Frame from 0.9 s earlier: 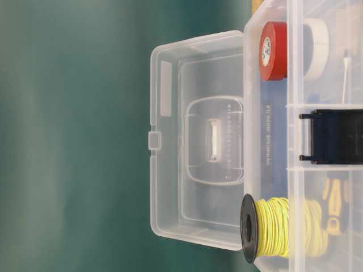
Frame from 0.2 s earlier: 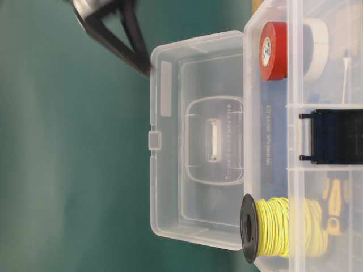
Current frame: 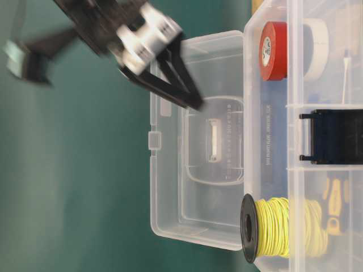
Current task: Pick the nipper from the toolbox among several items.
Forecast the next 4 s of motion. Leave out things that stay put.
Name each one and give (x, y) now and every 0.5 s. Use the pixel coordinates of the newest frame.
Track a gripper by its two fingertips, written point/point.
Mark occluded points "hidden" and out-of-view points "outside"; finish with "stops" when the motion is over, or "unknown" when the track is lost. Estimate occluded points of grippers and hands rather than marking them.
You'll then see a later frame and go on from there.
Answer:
blue-handled nipper pliers: (324, 148) (324, 148) (317, 148) (257, 140) (198, 133) (303, 140) hidden hidden hidden
black robot gripper: (197, 110)/(203, 104) (274, 130)/(272, 124) (314, 143)/(308, 136) (253, 133)/(249, 126) (193, 123)/(190, 116) (295, 128)/(288, 119) outside outside (178, 77)/(165, 95)

